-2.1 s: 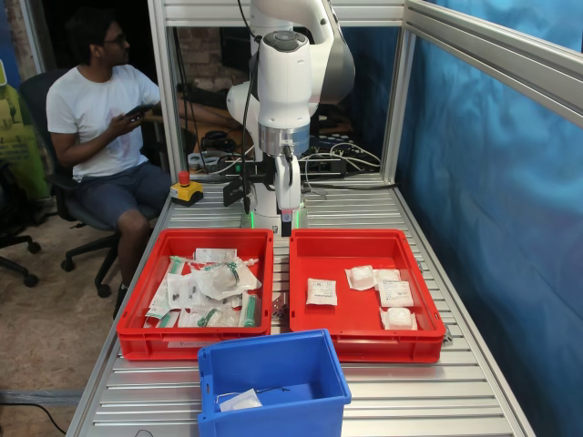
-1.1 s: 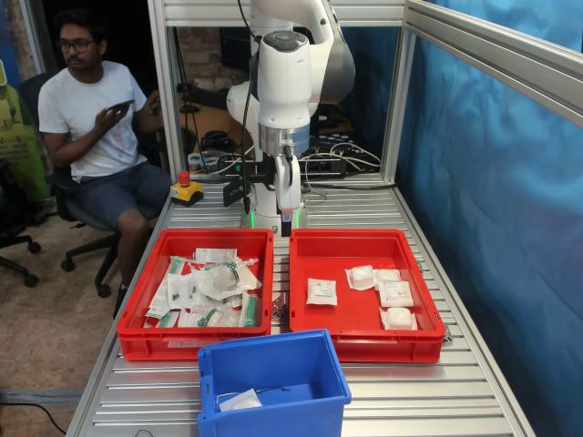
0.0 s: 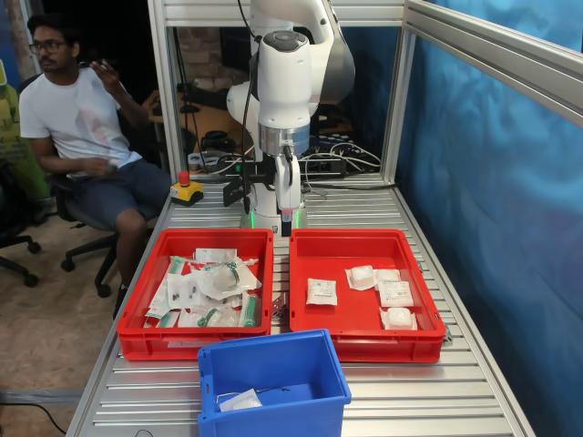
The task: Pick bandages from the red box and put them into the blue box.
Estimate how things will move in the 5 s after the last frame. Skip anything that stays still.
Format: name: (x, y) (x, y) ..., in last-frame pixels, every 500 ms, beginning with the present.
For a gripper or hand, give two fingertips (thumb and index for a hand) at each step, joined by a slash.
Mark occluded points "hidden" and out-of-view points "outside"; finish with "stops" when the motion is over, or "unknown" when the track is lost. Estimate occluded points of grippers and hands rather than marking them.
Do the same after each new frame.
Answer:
human hand on the left: (109, 164)/(117, 169) (108, 178)/(112, 188) (105, 176)/(109, 186) (105, 175)/(109, 185) (108, 175)/(113, 184) (112, 175)/(117, 184) (116, 177)/(121, 186) stops
human hand on the right: (93, 67)/(98, 61) (72, 65)/(73, 57) (60, 56)/(58, 48) (51, 52)/(47, 44) (45, 56)/(41, 49) (40, 60)/(34, 54) (39, 64)/(34, 57) (42, 66)/(36, 59) stops
gripper: (281, 207)/(285, 228) (281, 207)/(285, 228) (281, 207)/(285, 228) (281, 209)/(286, 230) (296, 222)/(303, 241) (324, 230)/(331, 251) (348, 240)/(357, 261) (359, 246)/(371, 267) (365, 244)/(378, 265) stops

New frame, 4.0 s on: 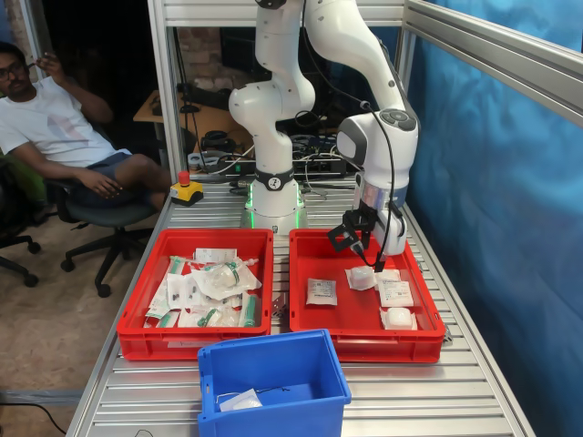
gripper: (365, 244)/(378, 265) (359, 243)/(372, 265) (362, 242)/(375, 264) (362, 247)/(375, 269) (361, 253)/(373, 275) (360, 259)/(372, 282) (359, 260)/(372, 283) (359, 260)/(372, 283) (361, 263)/(370, 278) (364, 268)/(367, 274) (365, 270)/(366, 272)

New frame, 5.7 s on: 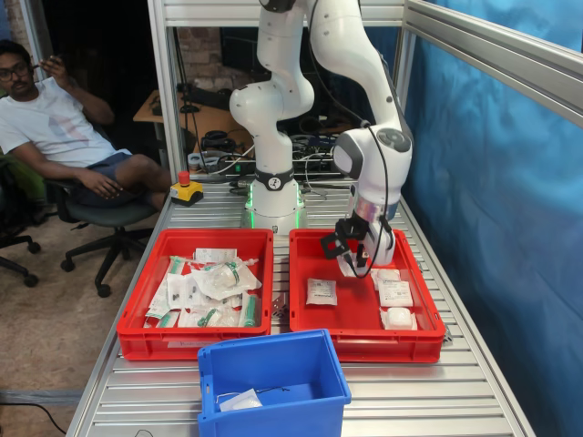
white wrapped bandage: (353, 264) (344, 248) (324, 239) (315, 257) (306, 275) (297, 293) (296, 301) (296, 304) (255, 373) (236, 400) (234, 400)
gripper: (360, 259)/(361, 260) (354, 240)/(355, 241) (331, 232)/(332, 233) (314, 227)/(314, 228) (304, 249)/(304, 250) (305, 282)/(304, 283) (303, 296)/(303, 298) (303, 292)/(303, 293) (302, 288)/(300, 294) (302, 285)/(297, 296) (299, 270)/(290, 289)

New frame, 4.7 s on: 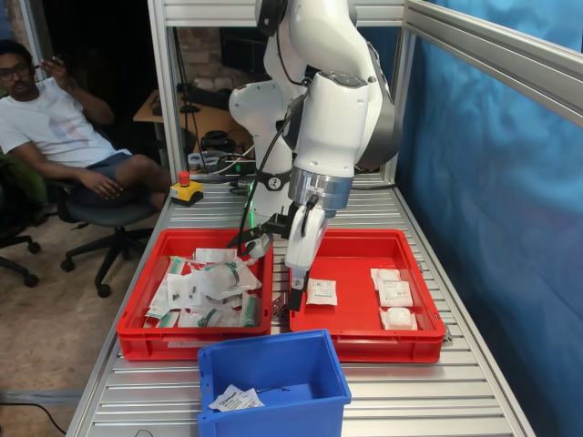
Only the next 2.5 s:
human hand on the left: (116, 180)/(122, 189) (116, 180)/(122, 189) (116, 180)/(122, 189) (116, 180)/(122, 189) (116, 180)/(122, 189) (72, 88)/(80, 85)
human hand on the right: (46, 70)/(42, 63) (46, 69)/(42, 62) (46, 69)/(42, 62) (46, 69)/(43, 62) (46, 69)/(43, 62) (69, 76)/(70, 66)
gripper: (302, 282)/(295, 298) (296, 258)/(287, 277) (296, 232)/(289, 249) (297, 209)/(293, 225) (305, 191)/(305, 208) (308, 188)/(309, 205)

